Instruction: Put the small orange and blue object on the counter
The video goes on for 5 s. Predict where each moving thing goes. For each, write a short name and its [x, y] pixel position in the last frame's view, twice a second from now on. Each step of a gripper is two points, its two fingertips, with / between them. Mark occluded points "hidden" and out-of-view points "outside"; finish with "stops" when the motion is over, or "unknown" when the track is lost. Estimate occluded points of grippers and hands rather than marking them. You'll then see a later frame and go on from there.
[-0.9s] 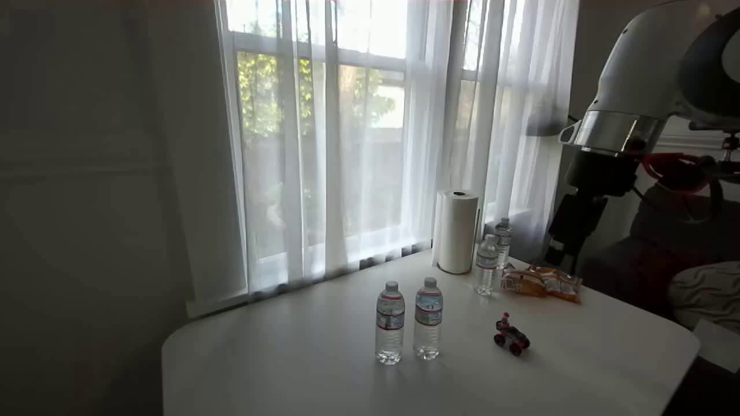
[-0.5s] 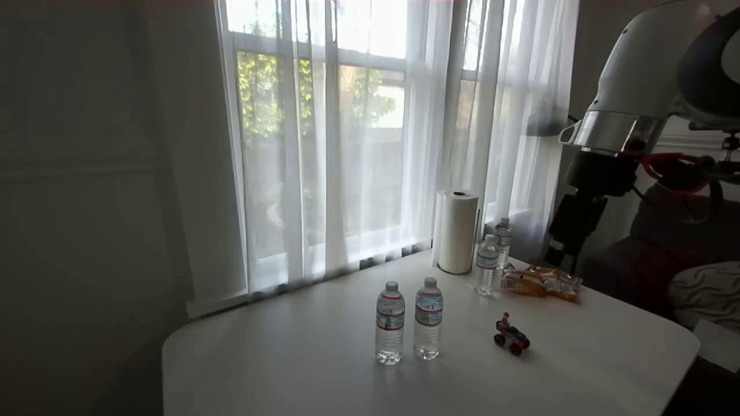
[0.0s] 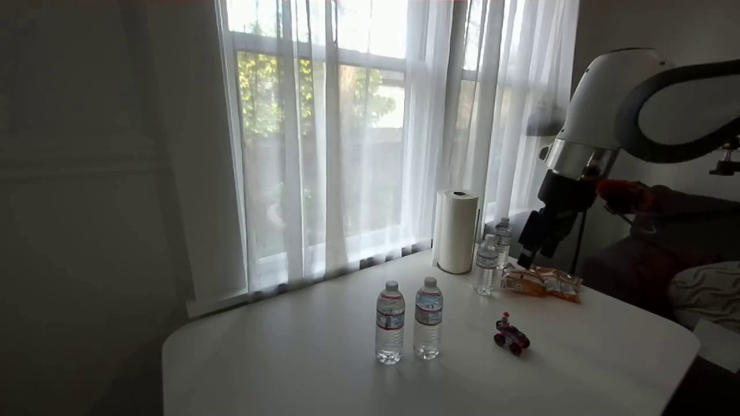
small orange and blue figure: [505, 319] [505, 319] [505, 319] [505, 319] [505, 319] [505, 319] [505, 319] [505, 319] [504, 316] [507, 307] [524, 307]
gripper: [546, 255]/[524, 265] [534, 272]/[513, 283] [530, 289]/[509, 300] [525, 300]/[505, 311] [524, 299]/[505, 314] [520, 308]/[502, 322] [512, 316]/[504, 324] [509, 316]/[504, 320] [508, 315]/[505, 318] [509, 300]/[507, 303] [527, 303]/[524, 305]

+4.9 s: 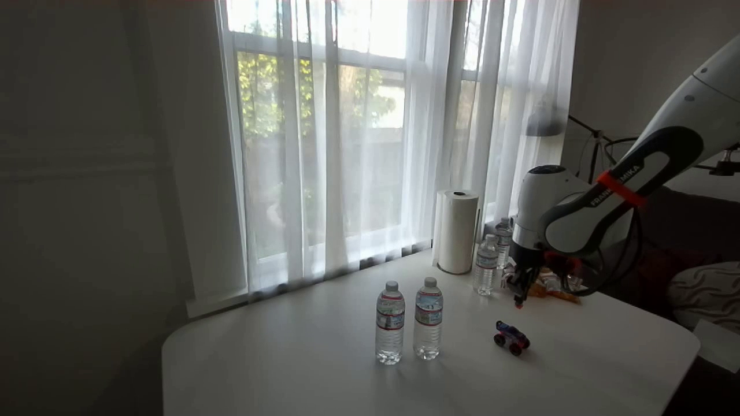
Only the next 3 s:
small orange and blue figure: [519, 302] [535, 322] [535, 327] [533, 330] stops
gripper: [521, 299]/[519, 301] [538, 318]/[535, 320] [537, 328]/[534, 330] [533, 331]/[531, 333] [535, 323]/[524, 332] [537, 301]/[521, 316] [545, 284]/[529, 299]

